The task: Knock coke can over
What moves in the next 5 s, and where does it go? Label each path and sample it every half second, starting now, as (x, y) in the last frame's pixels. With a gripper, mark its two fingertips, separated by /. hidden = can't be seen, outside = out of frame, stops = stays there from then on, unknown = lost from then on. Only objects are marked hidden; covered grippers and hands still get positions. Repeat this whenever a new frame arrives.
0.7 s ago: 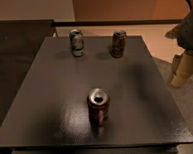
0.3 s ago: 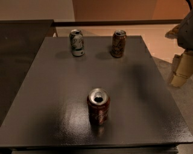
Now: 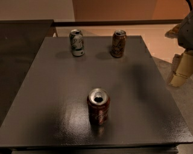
red coke can: (99, 106) (99, 106) (99, 106) (99, 106) (99, 106) (99, 106) (99, 106) (98, 105) (98, 99) (99, 91) (101, 78)
robot gripper: (170, 86)/(165, 35) (156, 93)/(152, 39) (139, 102)/(134, 47) (125, 110)/(117, 55) (119, 117)/(108, 62) (113, 124)/(99, 69) (107, 125)/(93, 75) (102, 121)/(91, 79) (99, 111)/(92, 80) (97, 100)/(93, 77) (99, 88)/(95, 66)

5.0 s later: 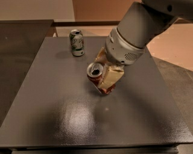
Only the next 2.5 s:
red coke can: (101, 78) (105, 76) (109, 74) (110, 77) (109, 82) (108, 85)
robot gripper: (99, 88)/(95, 66) (105, 86)/(98, 65) (111, 85)/(102, 64) (112, 89)/(102, 68) (112, 93)/(100, 73) (111, 96)/(99, 76)

